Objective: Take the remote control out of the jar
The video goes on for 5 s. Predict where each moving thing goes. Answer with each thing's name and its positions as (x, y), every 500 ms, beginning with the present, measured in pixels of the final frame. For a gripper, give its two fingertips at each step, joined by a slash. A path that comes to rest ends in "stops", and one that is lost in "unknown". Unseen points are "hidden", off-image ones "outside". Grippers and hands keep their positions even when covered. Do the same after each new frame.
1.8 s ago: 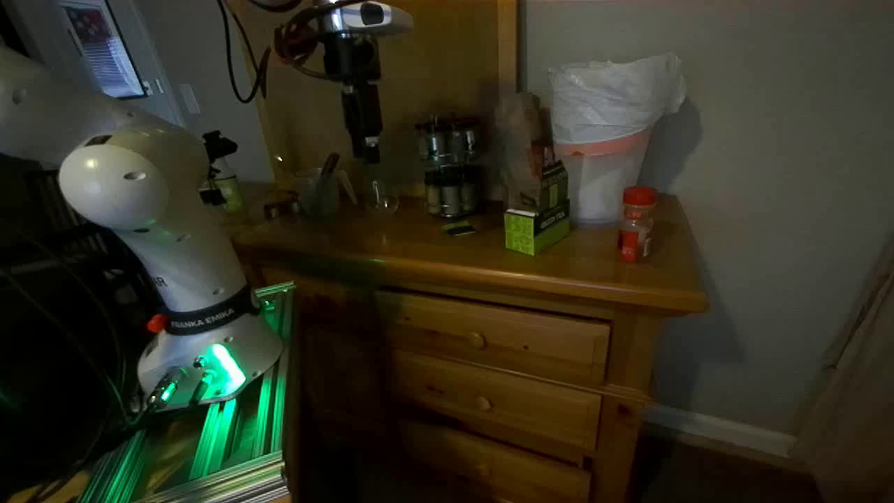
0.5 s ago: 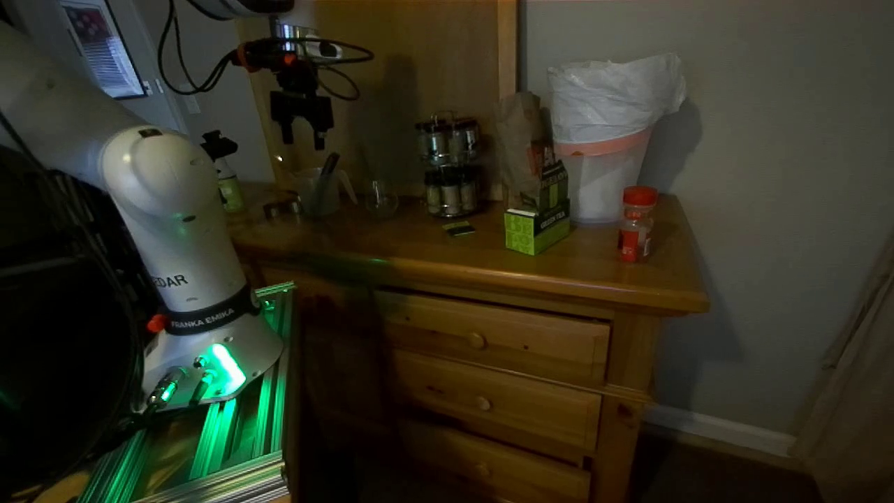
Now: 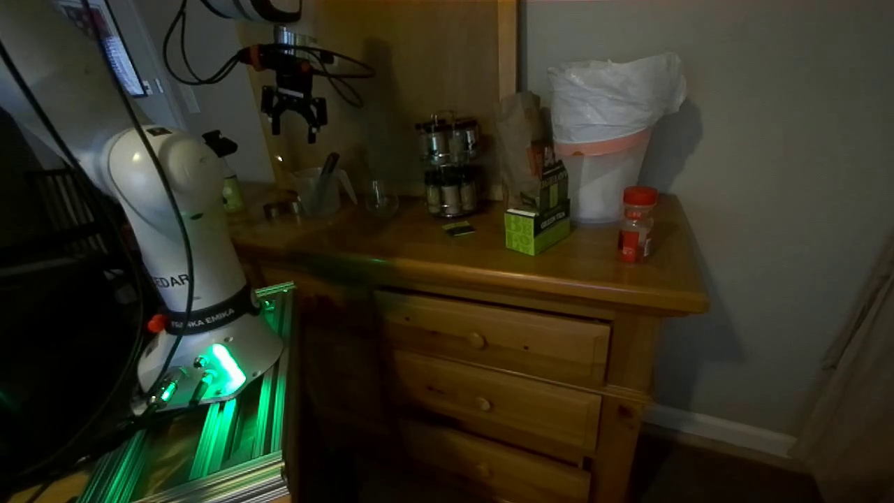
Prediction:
gripper: (312, 143)/(280, 136) (313, 143)/(281, 136) (314, 146)/(294, 139) (319, 142)/(306, 135) (311, 147)/(307, 139) (310, 147)/(317, 137) (312, 152)/(322, 145) (308, 158)/(314, 151) (320, 163)/(325, 155) (323, 152)/(327, 148) (323, 152)/(327, 147)

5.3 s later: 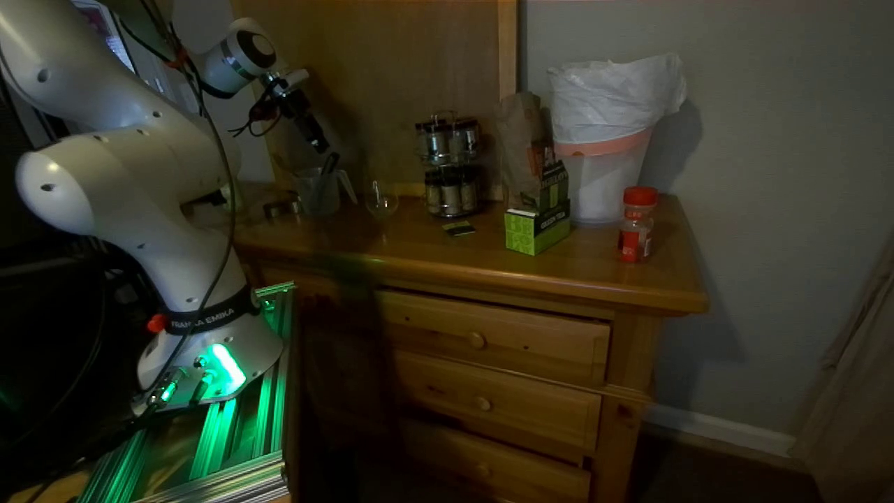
black remote control: (323, 182) (323, 182) (323, 182) (323, 182) (323, 182) (324, 182) (326, 169) (333, 160) (334, 151) (334, 144) (338, 141)
gripper: (323, 152)/(327, 147) (326, 152)/(327, 148) (313, 158)/(316, 154) (316, 162)/(323, 157) (328, 164)/(334, 159) (331, 165)/(335, 161) (332, 152)/(337, 147) (339, 145)/(347, 140) (336, 135)/(345, 129) stops

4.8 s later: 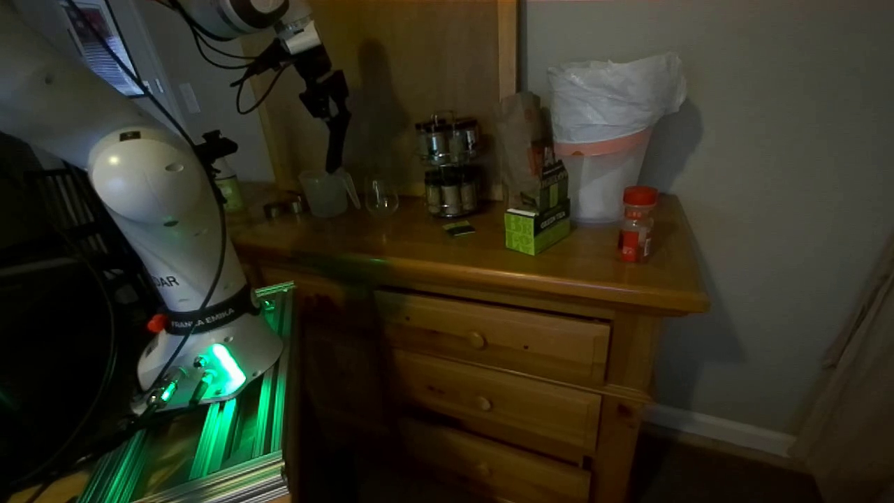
black remote control: (337, 141) (341, 140) (361, 125) (366, 131) (363, 158) (353, 179) (347, 188) (343, 194) (345, 211) (350, 220) (353, 229)
gripper: (335, 129)/(347, 119) (337, 130)/(349, 119) (358, 112)/(372, 101) (359, 109)/(375, 99) (362, 137)/(378, 129) (355, 166)/(370, 158) (352, 173)/(366, 165) (356, 191)/(366, 178) (355, 213)/(367, 201) (357, 223)/(372, 213) (364, 230)/(380, 222)

